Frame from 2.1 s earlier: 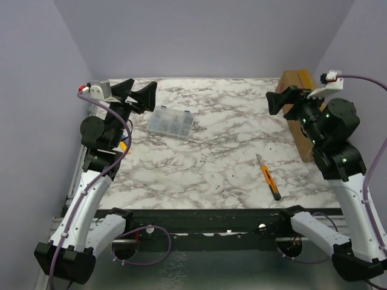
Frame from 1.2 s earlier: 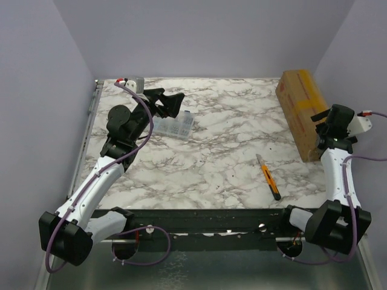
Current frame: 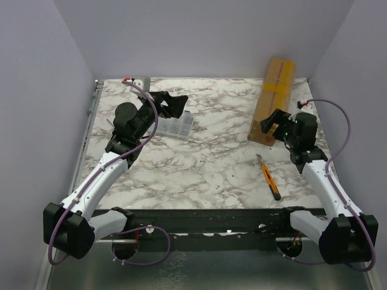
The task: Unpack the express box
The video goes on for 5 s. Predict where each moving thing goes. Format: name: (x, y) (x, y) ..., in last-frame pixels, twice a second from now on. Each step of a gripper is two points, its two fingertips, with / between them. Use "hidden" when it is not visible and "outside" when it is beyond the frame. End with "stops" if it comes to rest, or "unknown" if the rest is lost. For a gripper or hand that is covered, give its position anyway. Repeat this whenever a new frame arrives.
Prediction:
long cardboard box with yellow tape: (273, 101) (273, 101) (262, 104) (224, 125) (222, 128) (219, 130) (217, 127) stops
orange and black utility knife: (268, 177) (268, 177) (268, 177) (268, 177) (268, 177) (268, 177) (268, 177) (268, 177) (268, 177) (268, 177) (262, 169)
robot's left gripper: (168, 92)/(187, 96) (173, 95)/(191, 99) (176, 97)/(193, 99) (182, 103)/(198, 102) (203, 128)/(218, 128) (204, 127)/(218, 126) (203, 124)/(218, 125) (179, 103)/(199, 106) (180, 102)/(201, 105) (184, 105)/(204, 109) (186, 106)/(205, 110)
robot's right gripper: (263, 121)/(280, 128) (284, 95)/(300, 106) (265, 108)/(273, 113) (229, 132)/(239, 135) (227, 134)/(237, 138) (223, 136)/(232, 140) (219, 135)/(229, 138) (234, 122)/(251, 126) (258, 152)/(276, 162) (258, 168)/(274, 176) (262, 171)/(265, 173)

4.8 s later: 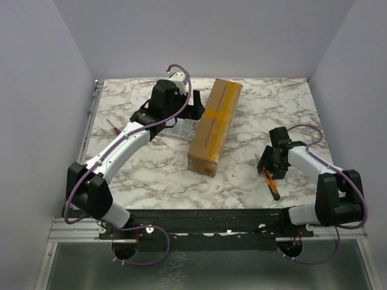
orange and black utility knife: (268, 177) (251, 157) (238, 137) (229, 134) (220, 139) (214, 133) (203, 132) (196, 135) (198, 134) (188, 129) (176, 137)
robot's left gripper: (185, 106)/(205, 109) (189, 108)/(208, 112) (200, 119)/(214, 124) (215, 138)/(218, 145) (221, 146)/(224, 153) (222, 143)/(223, 144) (202, 142)/(206, 143) (197, 143)/(202, 144) (195, 144)/(203, 146) (192, 142)/(198, 143) (169, 140)/(175, 140)
robot's right gripper: (259, 171)/(271, 177) (253, 166)/(253, 167) (241, 128)/(241, 128) (224, 128)/(223, 127) (224, 130)/(222, 128) (220, 130)/(219, 129) (205, 120)/(209, 122) (192, 130)/(195, 131) (193, 132)/(194, 133) (192, 131)/(200, 134) (216, 96)/(240, 96)

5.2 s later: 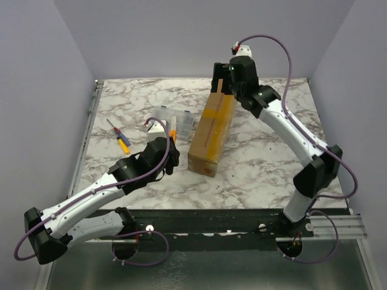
long cardboard box with yellow tape: (215, 126) (215, 126) (230, 128) (245, 130) stops
orange and black utility knife: (172, 144) (190, 159) (196, 150) (197, 150) hidden hidden hidden hidden hidden hidden hidden
robot's left gripper: (173, 153)/(179, 153) (192, 169)/(196, 169) (201, 159)/(206, 159) (192, 153)/(198, 154) (197, 188)/(202, 192) (197, 187)/(203, 190) (198, 188)/(203, 191) (197, 187)/(203, 190) (196, 186)/(202, 189) (198, 185)/(204, 188) (198, 183)/(203, 186)
robot's right gripper: (213, 82)/(233, 83) (195, 91)/(201, 90) (215, 101)/(221, 101) (230, 101)/(245, 101) (232, 125)/(239, 124) (232, 129)/(238, 128) (232, 129)/(237, 128) stops

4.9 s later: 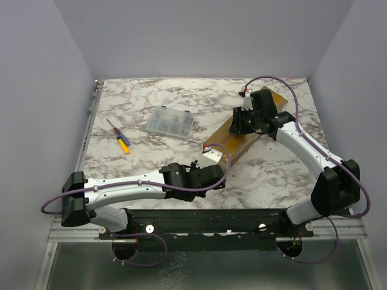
robot's right gripper: (229, 131)/(236, 130) (229, 131)/(235, 130) (229, 131)/(235, 130) (228, 132)/(234, 131) (241, 137)/(256, 140) (235, 145)/(243, 148) (234, 146)/(241, 148) stops

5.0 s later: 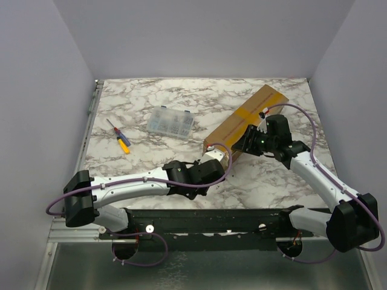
long cardboard box with yellow tape: (247, 127) (240, 124) (238, 122) (236, 124) (236, 124) (236, 124) (236, 124) (239, 124) (252, 124) (248, 129) (248, 129)
orange and black utility knife: hidden (211, 177) (216, 177) hidden (214, 175) (199, 174) (204, 155) (209, 144) (197, 120) hidden (212, 110)
robot's left gripper: (200, 183)/(206, 186) (204, 185)/(209, 188) (207, 185)/(212, 188) (212, 187)/(216, 192) (208, 182)/(212, 186) (196, 182)/(201, 185) (207, 163)/(212, 165) (210, 152)/(215, 152) (207, 134)/(212, 134) (206, 98)/(211, 98) (210, 113)/(216, 114)
robot's right gripper: (233, 147)/(239, 149) (229, 148)/(234, 150) (230, 148)/(235, 151) (229, 149)/(234, 152) (235, 138)/(246, 143) (254, 89)/(269, 96) (264, 65)/(274, 72) (256, 81)/(262, 86) (290, 99)/(299, 106) (274, 140)/(286, 149) (273, 119)/(285, 127)

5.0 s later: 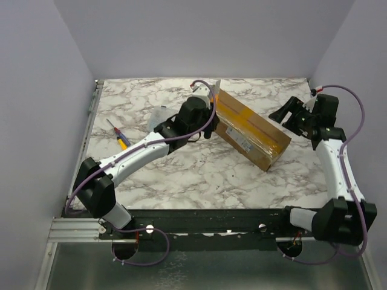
long cardboard box with yellow tape: (248, 129) (242, 127) (246, 121) stops
orange and black utility knife: (212, 110) (231, 127) (219, 120) (204, 115) (200, 118) (201, 118) (204, 119) (204, 124) (212, 126) (220, 129) (226, 131)
robot's left gripper: (214, 119)/(219, 120) (230, 136)/(235, 136) (222, 130)/(227, 131) (215, 121)/(217, 121) (213, 123)/(214, 124) (213, 123)/(214, 124) (202, 128)/(211, 124) (201, 123)/(209, 120) (208, 123)/(209, 123) (211, 126)/(212, 126) (210, 131)/(219, 127)
robot's right gripper: (271, 116)/(283, 124) (262, 122)/(271, 130) (262, 117)/(274, 123) (220, 151)/(224, 145) (201, 152)/(201, 147) (197, 143)/(198, 141) (205, 145)/(209, 143) (203, 150)/(208, 147) (197, 149)/(211, 142) (201, 142)/(206, 140) (242, 139)/(248, 139)

